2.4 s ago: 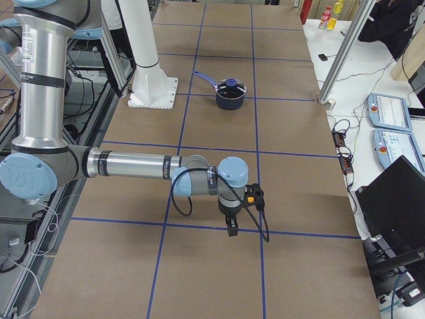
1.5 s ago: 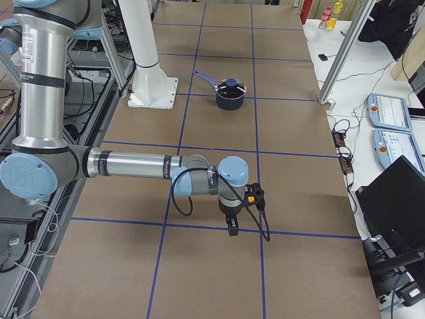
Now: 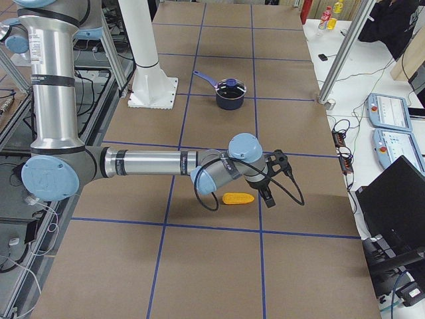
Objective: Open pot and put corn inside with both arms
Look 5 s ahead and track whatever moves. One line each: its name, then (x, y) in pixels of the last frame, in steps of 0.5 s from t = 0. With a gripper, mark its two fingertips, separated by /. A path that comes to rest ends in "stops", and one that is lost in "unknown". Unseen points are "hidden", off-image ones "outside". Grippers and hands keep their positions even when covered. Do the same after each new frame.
glass lid with blue knob: (230, 86) (230, 86) (230, 86) (230, 86) (230, 86) (230, 86) (230, 86) (230, 86) (229, 78) (227, 69) (225, 61)
robot's left gripper: outside (253, 2)/(249, 6) (246, 28)/(244, 34) (233, 49)/(233, 57) (231, 67)/(233, 76) (229, 76)/(232, 86) (230, 81)/(232, 91) (231, 82)/(233, 91) (231, 82)/(232, 88) (229, 71)/(229, 78) (226, 43)/(225, 49)
robot's right gripper: (260, 182)/(270, 203) (262, 169)/(269, 191) (261, 169)/(267, 191) (259, 171)/(263, 192) (257, 173)/(261, 194) (256, 175)/(260, 196) stops

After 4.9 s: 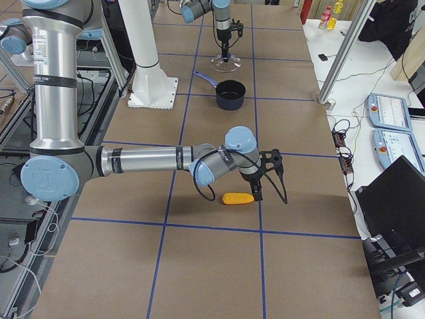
glass lid with blue knob: (226, 63) (225, 56) (224, 48) (222, 41) stops
robot's left gripper: (227, 52)/(225, 58) (226, 28)/(222, 34) (226, 30)/(222, 35) (225, 38)/(221, 41) (225, 39)/(221, 43) (227, 37)/(221, 43) (233, 28)/(227, 33) (243, 2)/(238, 8) outside stops
robot's right gripper: (256, 176)/(260, 197) (255, 177)/(259, 198) (255, 177)/(259, 198) (256, 178)/(259, 199) (256, 178)/(259, 199) (255, 178)/(259, 199) (255, 178)/(258, 199) (253, 178)/(257, 199) (251, 177)/(254, 197) (244, 183)/(248, 202) (242, 187)/(245, 205)

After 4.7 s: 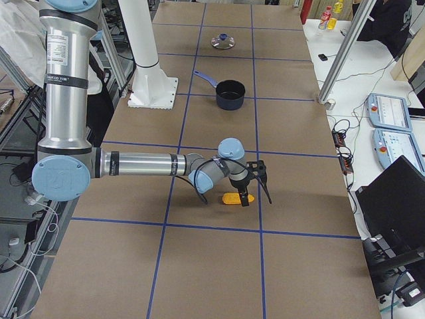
yellow corn cob: (238, 198) (238, 197) (238, 197) (241, 187) (245, 162) (248, 129) (242, 113) (236, 100) (230, 90) (228, 94) (228, 95)
robot's right gripper: (244, 186)/(247, 204) (240, 189)/(243, 206) (238, 190)/(241, 205) (241, 187)/(242, 195) (247, 160)/(249, 168) (249, 121)/(250, 128) (240, 90)/(239, 96) (232, 87)/(231, 92) (231, 92)/(230, 97) (229, 94)/(228, 99) (232, 89)/(230, 99)

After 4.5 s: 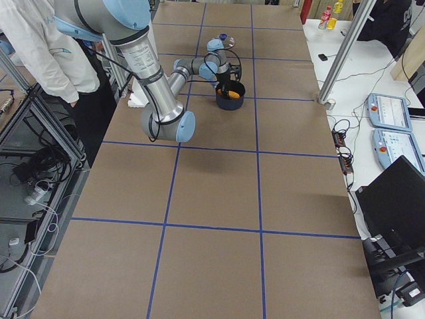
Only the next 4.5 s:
robot's right gripper: (229, 94)/(228, 99) (231, 90)/(229, 99) (241, 83)/(239, 94) (258, 95)/(259, 106) (267, 135)/(275, 149) (249, 182)/(256, 201) (234, 200)/(240, 223) (234, 202)/(240, 224) (234, 203)/(239, 226) (234, 205)/(238, 227)

